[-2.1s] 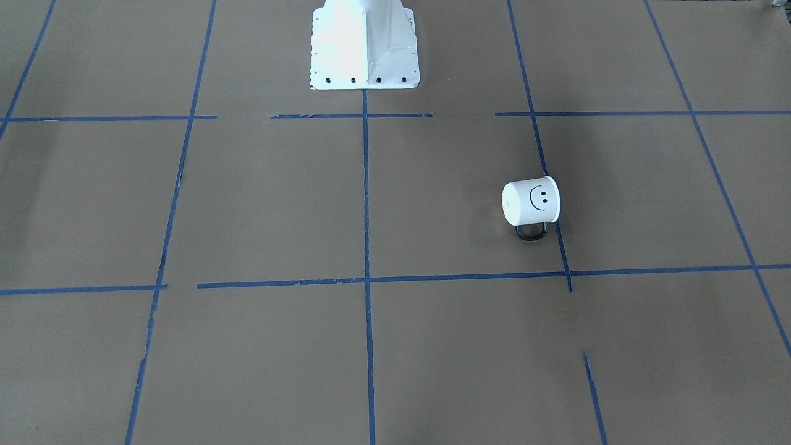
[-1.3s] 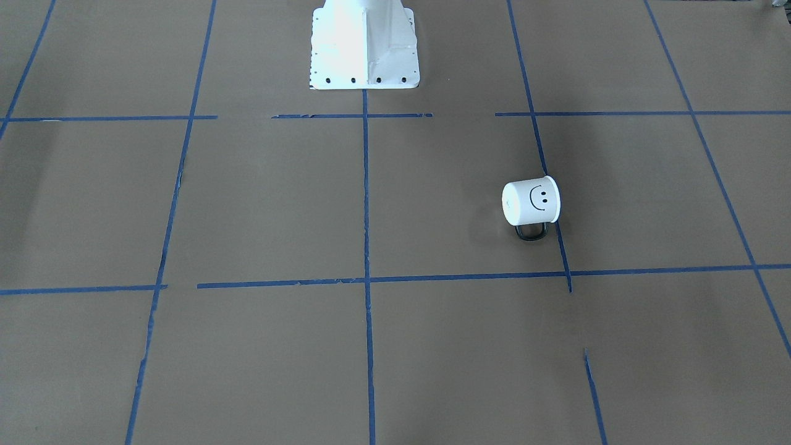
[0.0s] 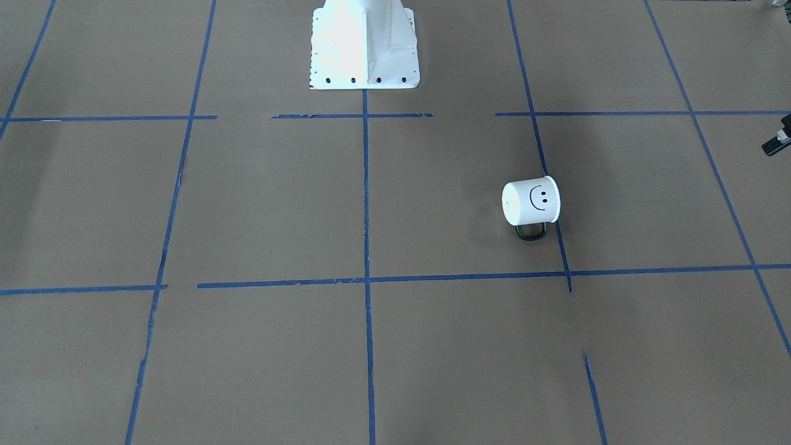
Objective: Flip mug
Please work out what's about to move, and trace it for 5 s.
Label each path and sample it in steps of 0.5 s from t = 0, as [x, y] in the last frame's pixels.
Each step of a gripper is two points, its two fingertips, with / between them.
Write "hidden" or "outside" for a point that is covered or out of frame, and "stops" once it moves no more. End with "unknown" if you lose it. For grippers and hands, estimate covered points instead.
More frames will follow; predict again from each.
white smiley mug with black handle: [531, 204] [531, 204] [531, 204] [531, 204] [531, 204] [531, 204] [531, 204] [531, 204] [515, 207] [487, 214] [459, 221]
robot's left gripper: outside/[766, 152] [711, 184]/[679, 176] [657, 198]/[633, 188] [609, 214]/[592, 201] [592, 205]/[587, 188] [559, 194]/[560, 182] [547, 193]/[547, 181] [535, 199]/[534, 187] [527, 198]/[526, 194] [520, 186]/[520, 185] [473, 208]/[472, 207]

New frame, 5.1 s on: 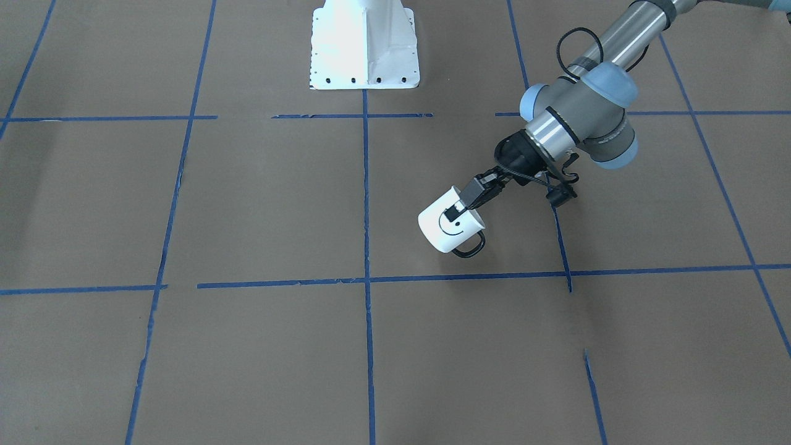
white smiley mug with black handle: [451, 222] [397, 238] [383, 237] [381, 220] [377, 207] [373, 203] stops
robot's left gripper: [450, 219]/[449, 219] [380, 238]/[378, 239] [358, 239]/[355, 240] [365, 226]/[363, 227] [356, 215]/[353, 217] [354, 213]/[351, 215] [355, 212]/[351, 214] [374, 199]/[339, 217] [434, 171]/[384, 185] [585, 195]/[528, 195] outside/[757, 191]

